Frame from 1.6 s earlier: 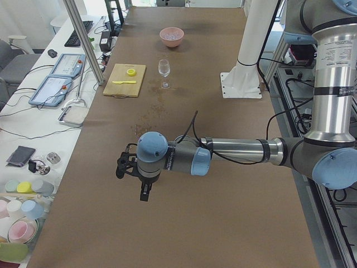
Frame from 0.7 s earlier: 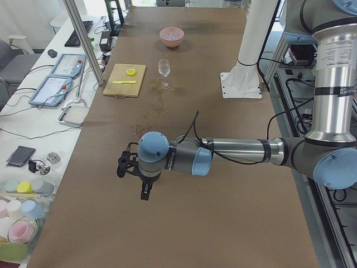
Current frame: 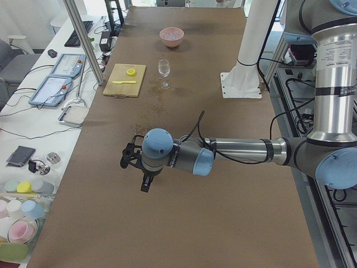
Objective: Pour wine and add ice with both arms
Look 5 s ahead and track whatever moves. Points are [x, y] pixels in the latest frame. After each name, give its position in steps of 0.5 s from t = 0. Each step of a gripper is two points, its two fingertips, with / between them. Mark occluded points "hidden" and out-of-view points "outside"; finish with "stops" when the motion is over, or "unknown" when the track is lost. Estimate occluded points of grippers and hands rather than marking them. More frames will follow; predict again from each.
robot's left gripper: [146, 185]/[153, 164] [147, 182]/[157, 163] [146, 176]/[156, 159] [142, 175]/[151, 158] [141, 175]/[149, 159] [144, 171]/[150, 156] [145, 170]/[151, 155] [142, 169]/[147, 155] [140, 165]/[145, 152] [138, 167]/[143, 155] [137, 169]/[141, 157]

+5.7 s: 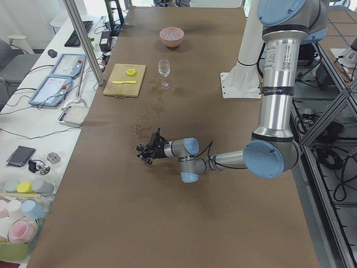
steel jigger: [142, 153] [144, 125] [147, 97] [150, 72] [157, 65] [158, 65] stops
robot's left gripper: [137, 156]/[139, 152] [136, 130]/[138, 127] [136, 96]/[137, 93] [146, 74]/[147, 72] [152, 66]/[154, 66] [153, 65]/[155, 66] [156, 64]/[158, 65] stops

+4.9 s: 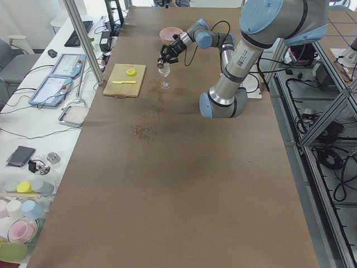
steel jigger: [161, 63] [159, 67] [154, 87] [145, 117] [139, 140] [137, 146] [136, 152] [136, 155] stops
robot's left gripper: [158, 63]/[160, 66] [156, 66]/[158, 68] [153, 87]/[156, 86] [145, 118]/[147, 115] [135, 149]/[137, 145] [133, 156]/[135, 152] [133, 158]/[135, 152] [132, 160]/[138, 147] [126, 158]/[132, 142] [118, 151]/[122, 133] [116, 147]/[120, 128]
robot's right gripper: [168, 12]/[164, 9] [166, 11]/[162, 9] [165, 12]/[161, 9] [165, 13]/[162, 10] [165, 13]/[162, 10] [166, 13]/[163, 11] [166, 14]/[163, 11] [165, 14]/[162, 11] [165, 14]/[162, 11] [164, 18]/[162, 15] [165, 28]/[164, 25]

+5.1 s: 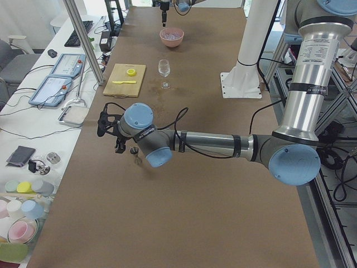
clear ice cube: [174, 37] [174, 37] [174, 37] [174, 37] [174, 37] [174, 37] [172, 36] [168, 34] [164, 35] [162, 44] [160, 53]
robot's right gripper: [165, 30]/[164, 27] [169, 38]/[168, 34] [174, 42]/[172, 38] [175, 39]/[172, 36] [175, 41]/[172, 37] [175, 42]/[172, 38] [174, 41]/[173, 40] [168, 35]/[167, 34] [166, 41]/[166, 40] [160, 55]/[161, 54] [159, 62]/[159, 60]

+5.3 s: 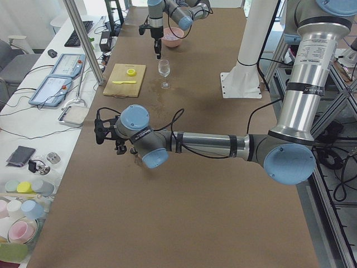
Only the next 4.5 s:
clear ice cube: [159, 59] [160, 60] [162, 62] [163, 68] [164, 72] stops
robot's left gripper: [116, 149]/[115, 129] [116, 149]/[114, 130] [116, 150]/[114, 130] [115, 152]/[114, 132] [115, 160]/[119, 141] [118, 177]/[126, 159] [131, 203]/[138, 182] [144, 205]/[146, 183] [135, 184]/[138, 164] [134, 182]/[140, 162]
robot's right gripper: [159, 62]/[160, 60] [161, 62]/[161, 60] [161, 64]/[163, 59] [162, 49]/[163, 44] [164, 29]/[163, 25] [168, 19]/[165, 15] [170, 11]/[167, 6] [171, 10]/[169, 5] [172, 9]/[169, 5] [168, 7]/[166, 3]

